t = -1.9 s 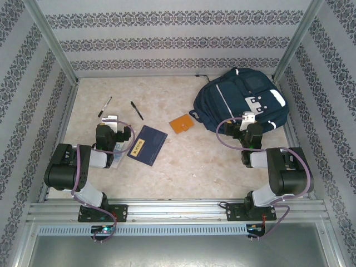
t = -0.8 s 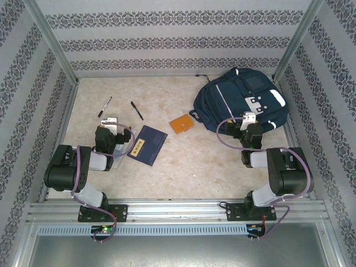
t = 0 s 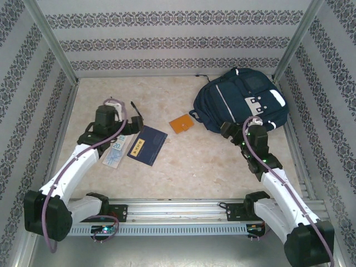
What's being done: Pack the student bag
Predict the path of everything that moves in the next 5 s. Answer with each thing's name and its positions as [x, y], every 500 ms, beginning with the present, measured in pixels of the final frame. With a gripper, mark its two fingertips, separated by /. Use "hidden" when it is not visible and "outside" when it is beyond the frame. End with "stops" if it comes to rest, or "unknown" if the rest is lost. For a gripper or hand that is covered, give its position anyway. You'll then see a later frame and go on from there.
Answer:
navy blue backpack: [241, 101] [241, 102] [241, 102] [241, 102] [241, 102] [241, 102] [241, 102] [240, 102] [237, 104] [222, 111] [207, 118]
orange leather wallet: [181, 123] [181, 124] [181, 124] [185, 132] [193, 151] [196, 172] [197, 177] stops
left gripper: [141, 118]/[142, 130] [159, 118]/[159, 129] [178, 118]/[175, 128] [192, 127]/[188, 136] [201, 150]/[194, 156] [188, 158]/[183, 165] [164, 139]/[162, 149] [161, 142]/[159, 152] [162, 145]/[161, 155] [182, 147]/[179, 155] [201, 148]/[196, 156]
right gripper: [224, 124]/[221, 134] [217, 118]/[215, 127] [210, 111]/[209, 120] [210, 107]/[209, 116] [221, 106]/[219, 115] [206, 103]/[206, 109] [190, 104]/[195, 108] [192, 103]/[196, 106] [197, 105]/[200, 108] [212, 118]/[213, 121] [226, 130]/[227, 134]

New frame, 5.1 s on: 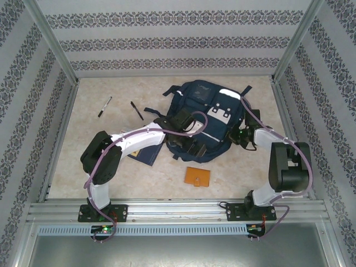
navy blue backpack: [204, 120] [198, 115] [196, 114] [193, 113] [192, 113] stops
left gripper: [205, 149]/[200, 156] [205, 145]/[201, 149] [203, 133]/[200, 135] [197, 129]/[195, 132] [195, 127]/[193, 130] [195, 123]/[193, 126] [195, 120]/[192, 123] [195, 120]/[192, 123] [195, 120]/[192, 123] [195, 121]/[193, 124] [196, 123]/[194, 126]
right gripper: [229, 133]/[229, 137] [220, 119]/[220, 123] [218, 115]/[218, 118] [222, 121]/[221, 125] [220, 121]/[219, 125] [218, 116]/[216, 119] [217, 114]/[216, 117] [217, 115]/[216, 118] [217, 117]/[216, 120] [217, 120]/[216, 123] [214, 126]/[213, 130]

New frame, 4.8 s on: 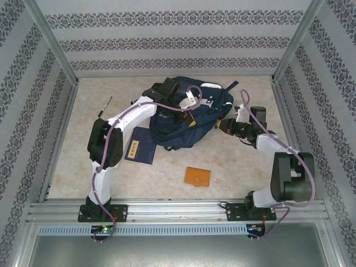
navy blue backpack: [190, 112] [191, 112] [193, 111] [193, 111] [191, 109] [189, 108] [187, 106] [186, 105] [184, 105] [182, 106] [181, 106]
left gripper: [195, 122]/[193, 125] [198, 123]/[195, 127] [200, 123]/[197, 129] [197, 132]/[195, 139] [204, 145]/[202, 153] [206, 142]/[203, 149] [205, 134]/[202, 141] [204, 131]/[201, 138] [201, 130]/[198, 137] [197, 129]/[195, 136] [193, 129]/[192, 135]
right gripper: [217, 122]/[216, 126] [210, 132]/[209, 136] [204, 141]/[203, 145] [212, 133]/[211, 137] [210, 126]/[210, 130] [208, 122]/[208, 125] [206, 118]/[207, 122] [204, 116]/[205, 119] [201, 116]/[202, 120] [197, 117]/[198, 121] [194, 117]/[195, 121]

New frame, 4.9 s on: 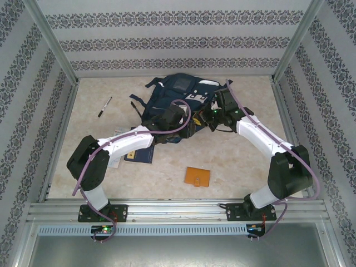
navy blue backpack: [181, 106] [183, 109] [185, 111] [188, 112] [196, 113] [194, 113] [192, 113] [194, 113] [196, 114] [199, 115] [202, 117]
left gripper: [194, 129]/[192, 135] [193, 132]/[192, 136] [196, 136]/[195, 139] [195, 137]/[193, 140] [189, 141]/[188, 145] [196, 143]/[194, 149] [194, 140]/[192, 144] [194, 139]/[192, 143] [196, 141]/[194, 145] [198, 142]/[196, 146] [201, 144]/[200, 147]
right gripper: [194, 117]/[195, 121] [199, 118]/[200, 122] [205, 121]/[205, 124] [211, 120]/[211, 124] [222, 119]/[222, 123] [217, 120]/[217, 123] [212, 118]/[212, 121] [207, 120]/[210, 125] [204, 123]/[210, 132] [200, 127]/[210, 139] [205, 134]/[215, 151]

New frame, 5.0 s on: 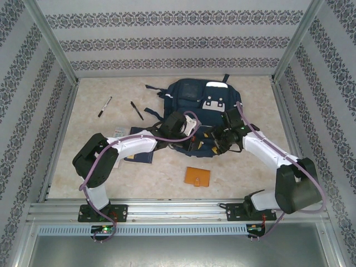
navy blue backpack: [202, 117] [203, 116] [205, 113] [204, 114] [203, 114] [202, 115] [205, 115] [207, 116] stops
left gripper: [201, 144]/[200, 147] [196, 142]/[195, 146] [193, 142]/[191, 147] [198, 143]/[196, 149] [202, 144]/[201, 151] [200, 146]/[199, 152] [191, 139]/[189, 146] [202, 142]/[200, 148] [213, 147]/[211, 151] [207, 147]/[205, 152] [201, 147]/[199, 152]
right gripper: [205, 134]/[215, 151] [216, 136]/[219, 144] [226, 129]/[228, 134] [221, 129]/[223, 133] [216, 129]/[218, 133] [217, 129]/[219, 133] [224, 125]/[232, 137] [223, 132]/[230, 143] [221, 141]/[225, 149] stops

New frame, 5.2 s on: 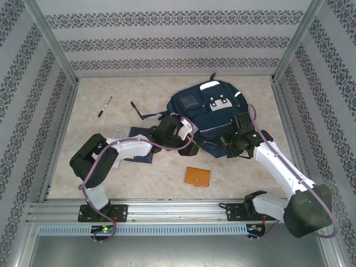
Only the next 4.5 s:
left gripper: [199, 147]/[196, 152] [202, 146]/[200, 150] [197, 142]/[195, 146] [188, 135]/[186, 138] [180, 122]/[179, 126] [210, 133]/[207, 138] [222, 136]/[219, 140] [218, 123]/[216, 126] [213, 107]/[211, 110] [209, 102]/[207, 105]
right gripper: [221, 140]/[225, 146] [219, 139]/[222, 145] [220, 139]/[223, 144] [221, 139]/[224, 144] [221, 134]/[225, 141] [236, 127]/[239, 137] [241, 129]/[241, 139] [234, 136]/[234, 144] [228, 143]/[227, 150] [201, 161]/[204, 170]

